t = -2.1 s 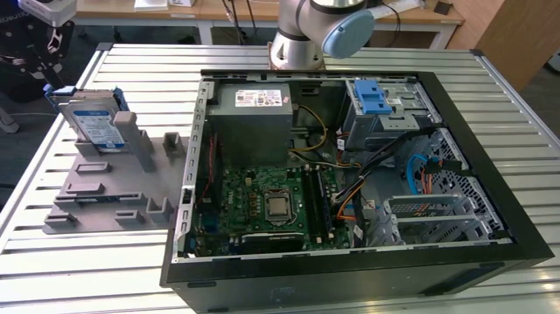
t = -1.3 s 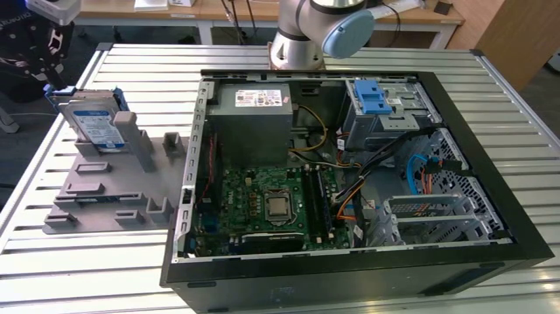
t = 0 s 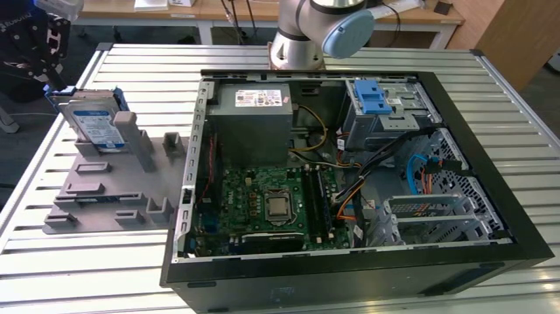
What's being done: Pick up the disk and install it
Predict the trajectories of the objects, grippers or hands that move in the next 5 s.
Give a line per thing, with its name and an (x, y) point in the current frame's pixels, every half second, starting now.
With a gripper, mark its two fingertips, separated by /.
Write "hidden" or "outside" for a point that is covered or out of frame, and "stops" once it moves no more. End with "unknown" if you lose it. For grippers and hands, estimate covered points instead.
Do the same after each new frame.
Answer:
gripper: (61, 91)/(60, 91) (60, 91)/(60, 91) (60, 91)/(60, 91) (59, 91)/(59, 92) (59, 91)/(59, 91) (62, 88)/(61, 89) (66, 85)/(61, 90) (68, 82)/(59, 95) (69, 81)/(55, 101) (69, 84)/(57, 104) (70, 85)/(59, 105)

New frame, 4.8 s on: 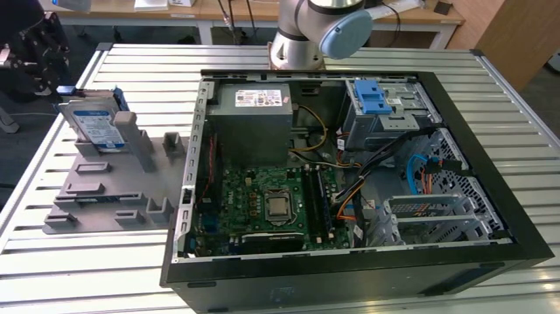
gripper: (70, 85)/(58, 105) (70, 86)/(59, 106) (72, 89)/(61, 109) (74, 92)/(64, 112) (76, 95)/(66, 115) (77, 99)/(68, 117) (78, 103)/(71, 117) stops

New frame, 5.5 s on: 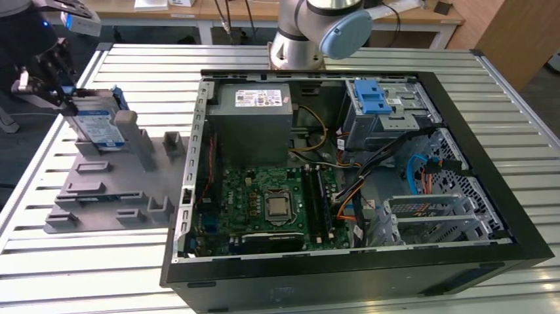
hard disk in blue caddy: (95, 119) (95, 119) (95, 119) (95, 119) (95, 118) (94, 117) (94, 116) (93, 114) (92, 112) (91, 110) (90, 107)
gripper: (77, 105)/(72, 116) (77, 105)/(72, 116) (78, 107)/(73, 118) (79, 106)/(72, 119) (78, 107)/(72, 118) (77, 105)/(71, 116) (75, 103)/(70, 114) (74, 101)/(68, 111) (73, 99)/(67, 109) (71, 96)/(65, 107) (69, 93)/(63, 104)

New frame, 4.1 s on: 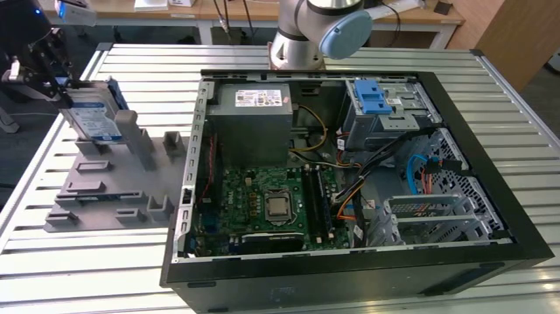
hard disk in blue caddy: (92, 112) (91, 109) (90, 107) (88, 105) (87, 102) (86, 101) (85, 99) (83, 96) (82, 94) (81, 91) (79, 87)
gripper: (73, 98)/(67, 109) (70, 95)/(64, 106) (69, 93)/(63, 103) (67, 90)/(61, 101) (66, 88)/(60, 99) (65, 86)/(59, 97) (64, 84)/(57, 95) (62, 81)/(55, 92) (60, 78)/(53, 89) (58, 75)/(51, 86) (55, 71)/(48, 82)

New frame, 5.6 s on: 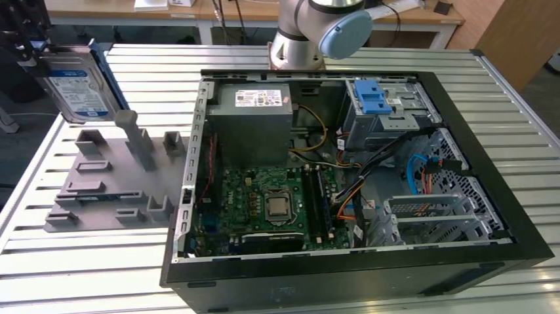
hard disk in blue caddy: (77, 84) (75, 80) (74, 77) (73, 74) (71, 72) (70, 68) (68, 65) (66, 62) (65, 58) (63, 55) (61, 51)
gripper: (52, 67)/(45, 77) (50, 63)/(42, 74) (47, 59)/(40, 70) (45, 56)/(38, 67) (43, 53)/(35, 64) (41, 49)/(33, 60) (38, 45)/(30, 56) (36, 42)/(27, 52) (33, 38)/(25, 49) (31, 34)/(22, 45) (28, 30)/(19, 40)

